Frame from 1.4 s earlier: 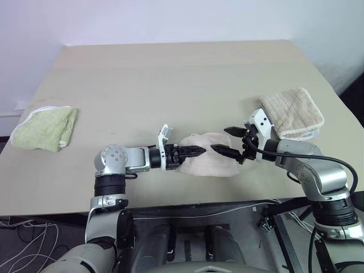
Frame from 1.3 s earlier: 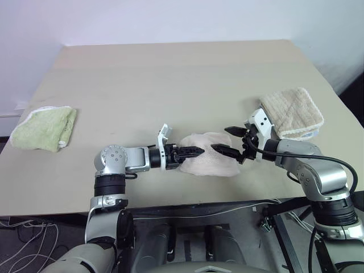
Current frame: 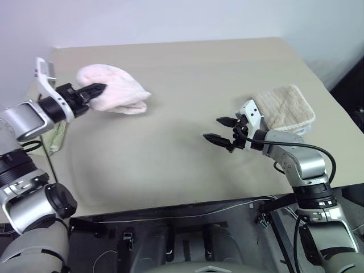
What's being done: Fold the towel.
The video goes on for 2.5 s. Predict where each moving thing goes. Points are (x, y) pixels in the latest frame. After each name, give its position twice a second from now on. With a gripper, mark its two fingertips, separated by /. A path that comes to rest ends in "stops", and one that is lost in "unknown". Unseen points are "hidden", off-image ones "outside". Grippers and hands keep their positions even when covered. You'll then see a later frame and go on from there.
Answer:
pink towel: (111, 90) (33, 95) (10, 115) (10, 95) (15, 122) (16, 131)
left gripper: (106, 85)/(105, 89) (43, 72)/(43, 77) outside outside (6, 131)/(9, 138) (11, 132)/(16, 146)
right gripper: (216, 119)/(203, 135) (212, 119)/(200, 136) (210, 121)/(200, 139) (210, 123)/(200, 142) (213, 125)/(203, 144) (214, 126)/(204, 144)

